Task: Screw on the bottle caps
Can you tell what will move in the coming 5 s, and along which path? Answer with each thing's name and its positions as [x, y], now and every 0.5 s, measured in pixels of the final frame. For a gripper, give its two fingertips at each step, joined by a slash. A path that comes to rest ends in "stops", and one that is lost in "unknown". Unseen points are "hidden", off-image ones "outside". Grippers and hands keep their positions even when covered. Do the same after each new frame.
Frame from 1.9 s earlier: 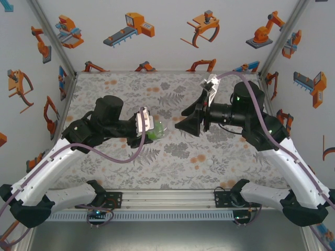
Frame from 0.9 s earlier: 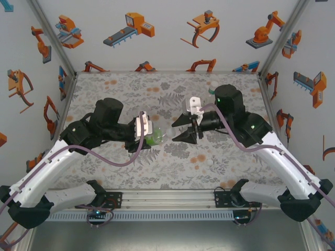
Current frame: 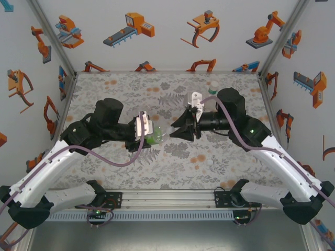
green-labelled bottle: [155, 135] [157, 133] [159, 130] [160, 131] [162, 133] [162, 133] [162, 133] [162, 132] [162, 129] [166, 127] [175, 122]
translucent white cap: [171, 131] [172, 129] [174, 126] [176, 127] [177, 129] [177, 129] [178, 129] [177, 127] [177, 125] [179, 122] [183, 115]
robot's left gripper: [155, 130]/[156, 143] [157, 126]/[159, 138] [159, 125]/[160, 138] [162, 127]/[162, 139] [163, 128]/[163, 142] [164, 129]/[163, 142] [164, 129]/[164, 142] [164, 127]/[165, 140] [163, 124]/[164, 136] [163, 118]/[166, 138] [160, 115]/[164, 135]
robot's right gripper: [169, 128]/[169, 120] [175, 115]/[178, 117] [178, 115]/[181, 119] [181, 114]/[189, 109] [176, 130]/[177, 115] [175, 130]/[175, 118] [176, 129]/[176, 120] [177, 117]/[181, 113] [180, 111]/[184, 115] [180, 113]/[184, 118] [182, 106]/[188, 108]

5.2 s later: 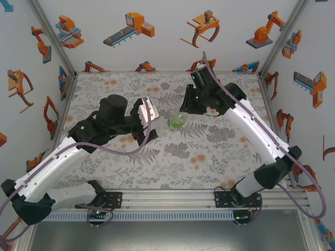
green-labelled bottle: [178, 120] [184, 107] [187, 102] stops
translucent white cap: [184, 112] [187, 98] [189, 93] stops
robot's left gripper: [156, 113]/[163, 131] [148, 115]/[159, 126] [145, 118]/[156, 127] [145, 118]/[156, 127] [145, 118]/[156, 127] [141, 115]/[154, 123] [137, 103]/[148, 109] [138, 100]/[148, 107] [137, 109]/[147, 114] [136, 112]/[146, 115] [136, 112]/[147, 115]
robot's right gripper: [183, 100]/[189, 101] [185, 87]/[191, 87] [186, 84]/[192, 84] [186, 84]/[192, 84] [185, 84]/[193, 84] [186, 81]/[195, 81] [198, 92]/[208, 92] [210, 104]/[220, 105] [210, 111]/[220, 112] [209, 112]/[218, 113] [208, 112]/[217, 114]

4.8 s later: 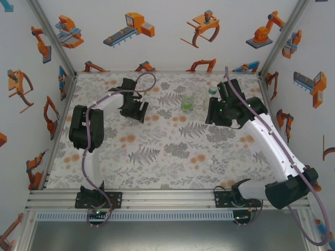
clear plastic bottle: [137, 109] [137, 108] [137, 109] [137, 98] [129, 90] [128, 91] [129, 95] stops
robot's left gripper: [136, 112]/[146, 115] [137, 111]/[146, 114] [137, 113]/[146, 116] [137, 100]/[145, 104] [129, 89]/[137, 94] [126, 93]/[134, 99] [129, 95]/[136, 102] [130, 96]/[137, 103] stops
robot's right gripper: [208, 112]/[217, 114] [208, 112]/[217, 114] [208, 112]/[217, 114] [209, 112]/[218, 113] [214, 119]/[223, 120] [212, 145]/[220, 146] [208, 149]/[215, 150] [207, 149]/[214, 151] stops

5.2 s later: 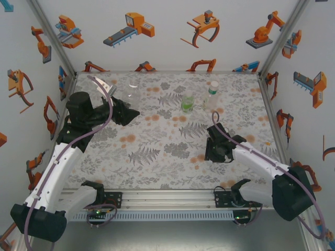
clear plastic bottle: [130, 97] [130, 98] [129, 98] [129, 99] [129, 99] [129, 99] [130, 100] [132, 104] [144, 119] [150, 126] [154, 129]
white and blue cap: [209, 162] [202, 159] [194, 155] [187, 152] [189, 152] [189, 152] [188, 152] [188, 152] hidden hidden [176, 124]
robot's left gripper: [129, 98]/[137, 104] [130, 99]/[137, 104] [129, 99]/[137, 105] [128, 100]/[136, 106] [128, 100]/[136, 105] [128, 99]/[136, 105] [128, 100]/[136, 106] [131, 103]/[139, 110] [145, 118]/[149, 128] [149, 123]/[151, 135] [154, 125]/[155, 138]
robot's right gripper: [206, 151]/[213, 152] [206, 153]/[213, 155] [201, 150]/[204, 151] [185, 142]/[188, 143] [189, 143]/[194, 145] [184, 144]/[191, 144] [183, 145]/[189, 144] [184, 144]/[190, 143] [176, 129]/[182, 128] [174, 114]/[178, 110] [174, 123]/[175, 115]

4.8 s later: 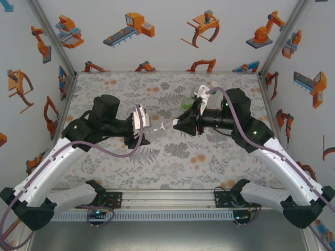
clear plastic bottle: [153, 129] [155, 130] [155, 130] [155, 131] [155, 132] [155, 132] [155, 133] [156, 134] [156, 137] stops
white and blue cap: [176, 122] [176, 127] [173, 125] [173, 127] [173, 128] [173, 129] [173, 130] [172, 132] [172, 134] [169, 137] [169, 137]
robot's left gripper: [153, 125]/[154, 138] [155, 125]/[156, 138] [155, 126]/[156, 139] [155, 127]/[156, 140] [155, 128]/[156, 141] [155, 128]/[155, 141] [155, 128]/[156, 141] [156, 130]/[156, 144] [157, 133]/[157, 146] [155, 134]/[155, 147] [154, 135]/[154, 147]
robot's right gripper: [173, 118]/[175, 112] [173, 125]/[174, 117] [169, 123]/[170, 115] [170, 127]/[170, 119] [168, 127]/[168, 119] [167, 128]/[168, 120] [166, 129]/[166, 120] [167, 132]/[166, 124] [167, 134]/[167, 126] [167, 125]/[170, 124] [169, 126]/[173, 131]

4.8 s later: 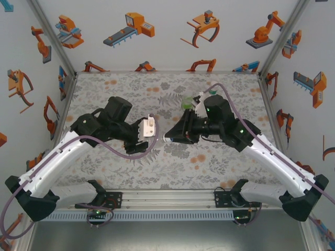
clear plastic bottle: [154, 139] [156, 136] [158, 134] stops
white and blue cap: [168, 138] [171, 134] [174, 131] [176, 131] [176, 131] [176, 131] [173, 129] [174, 130] stops
robot's left gripper: [154, 135]/[154, 147] [159, 128]/[159, 141] [160, 127]/[160, 140] [161, 129]/[161, 142] [162, 129]/[161, 142] [160, 129]/[160, 142] [159, 125]/[160, 139] [159, 128]/[159, 140] [161, 125]/[161, 138] [161, 127]/[161, 140] [162, 128]/[161, 141]
robot's right gripper: [169, 126]/[173, 130] [170, 120]/[178, 127] [178, 115]/[186, 110] [178, 135]/[179, 119] [175, 134]/[174, 122] [174, 131]/[174, 123] [176, 116]/[180, 117] [177, 118]/[181, 123] [181, 108]/[191, 111] [177, 128]/[180, 112] [176, 135]/[175, 120]

